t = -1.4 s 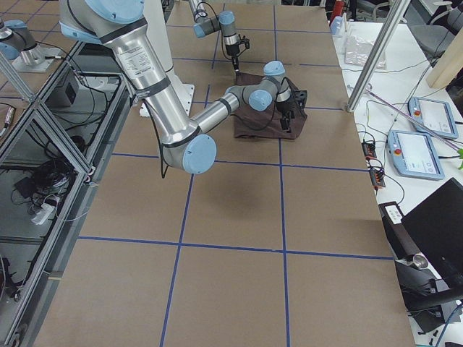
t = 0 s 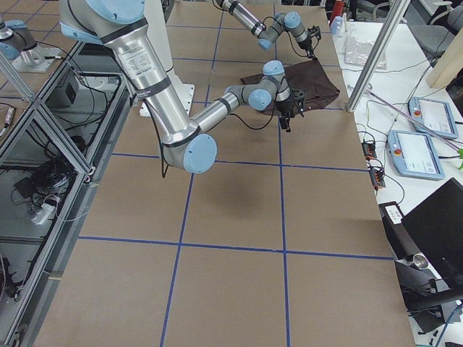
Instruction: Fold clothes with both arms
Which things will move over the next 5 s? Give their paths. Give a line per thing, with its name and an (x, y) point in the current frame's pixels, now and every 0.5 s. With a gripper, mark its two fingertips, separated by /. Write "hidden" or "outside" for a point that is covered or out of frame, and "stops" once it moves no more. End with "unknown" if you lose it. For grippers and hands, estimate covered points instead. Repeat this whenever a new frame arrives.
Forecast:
dark brown T-shirt: (295, 86) (295, 87) (296, 88) (296, 89) (296, 89) (296, 89) (296, 89) (295, 89) (293, 90) (281, 98) (264, 110)
robot's left gripper: (313, 60)/(314, 61) (313, 50)/(312, 56) (309, 48)/(307, 56) (307, 50)/(305, 58) (306, 50)/(304, 58) (306, 50)/(304, 58) (306, 50)/(304, 58) (306, 50)/(304, 58) (306, 50)/(304, 58) (306, 51)/(304, 59) (303, 55)/(301, 62)
robot's right gripper: (292, 118)/(289, 131) (288, 107)/(284, 120) (286, 103)/(282, 112) (284, 106)/(282, 114) (284, 109)/(281, 116) (283, 110)/(281, 116) (282, 113)/(281, 115) (282, 114)/(282, 115) (281, 110)/(281, 110) (259, 117)/(259, 117) (234, 125)/(234, 125)

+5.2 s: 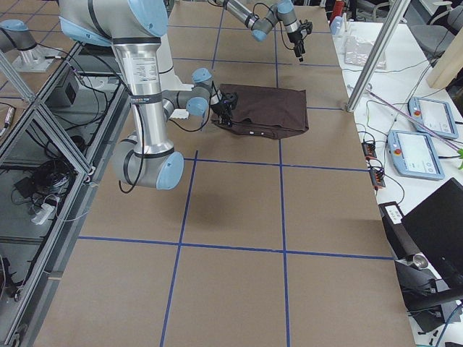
robot's left gripper: (303, 55)/(301, 63) (300, 56)/(298, 63) (278, 59)/(275, 64) (243, 67)/(244, 69) (224, 80)/(227, 81) (222, 83)/(224, 84) (222, 85)/(224, 86) stops
robot's right gripper: (231, 125)/(231, 126) (229, 115)/(226, 125) (225, 98)/(222, 113) (224, 88)/(220, 104) stops

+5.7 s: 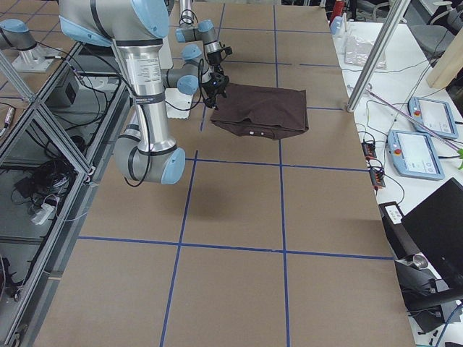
dark brown T-shirt: (262, 111) (262, 111) (262, 111) (262, 111) (262, 111) (261, 111) (260, 110) (256, 105) (252, 103) (248, 102) (245, 102)
robot's left gripper: (223, 87)/(223, 87) (223, 86)/(223, 86) (223, 86)/(223, 86) (223, 86)/(223, 86) (223, 86)/(223, 86) (223, 86)/(223, 86) (223, 86)/(223, 86) (220, 79)/(220, 79) (211, 53)/(211, 53) (217, 55)/(217, 55) (239, 62)/(239, 62)
robot's right gripper: (225, 98)/(217, 110) (222, 108)/(215, 118) (221, 115)/(214, 123) (220, 117)/(214, 125) (220, 118)/(213, 126) (219, 120)/(214, 125) (218, 121)/(217, 122) (219, 110)/(219, 111) (210, 91)/(210, 91) (215, 93)/(214, 93) (235, 98)/(235, 99)

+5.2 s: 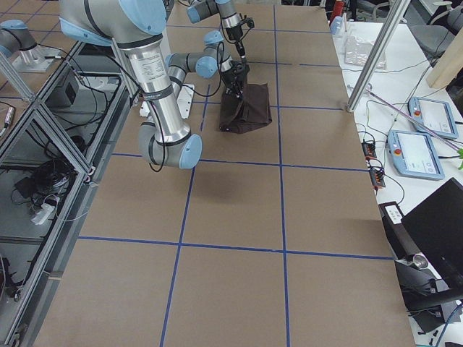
robot's left gripper: (244, 63)/(244, 64) (257, 72)/(257, 72) (262, 79)/(262, 79) (263, 81)/(263, 82) (264, 75)/(264, 79) (263, 70)/(264, 76) (263, 70)/(263, 76) (263, 70)/(263, 76) (260, 74)/(260, 80) (253, 82)/(253, 90) (261, 82)/(261, 91)
robot's right gripper: (240, 99)/(240, 100) (251, 104)/(250, 104) (259, 109)/(259, 110) (260, 111)/(260, 112) (263, 105)/(259, 113) (255, 100)/(249, 111) (254, 105)/(251, 116) (277, 112)/(274, 122) (295, 106)/(291, 117) (293, 101)/(290, 113) (293, 101)/(289, 113)

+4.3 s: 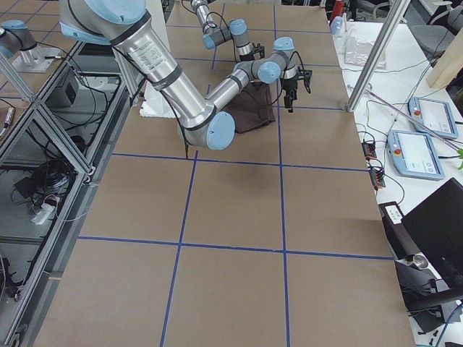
robot's left gripper: (254, 79)/(254, 87) (256, 84)/(256, 92) (269, 78)/(270, 87) (281, 68)/(281, 78) (271, 74)/(271, 83) (265, 78)/(265, 87) (270, 72)/(269, 82) (274, 65)/(272, 75) (269, 56)/(266, 65) (260, 30)/(256, 38) outside/(258, 6)
robot's right gripper: (294, 101)/(291, 112) (293, 101)/(289, 113) (292, 101)/(289, 113) (292, 101)/(289, 113) (292, 101)/(288, 113) (292, 102)/(288, 114) (292, 103)/(288, 114) (290, 106)/(287, 117) (285, 110)/(285, 123) (274, 137)/(277, 153) (250, 191)/(255, 213)

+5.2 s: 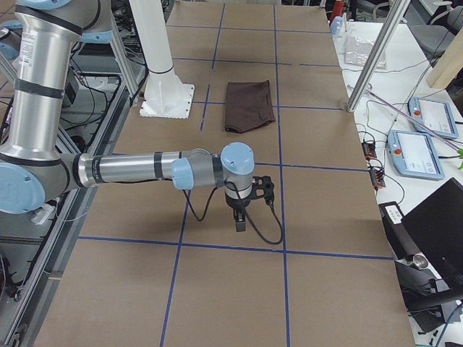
robot's right gripper: (239, 203)/(242, 226) (217, 221)/(216, 246) (212, 227)/(210, 252) (218, 224)/(214, 249) stops

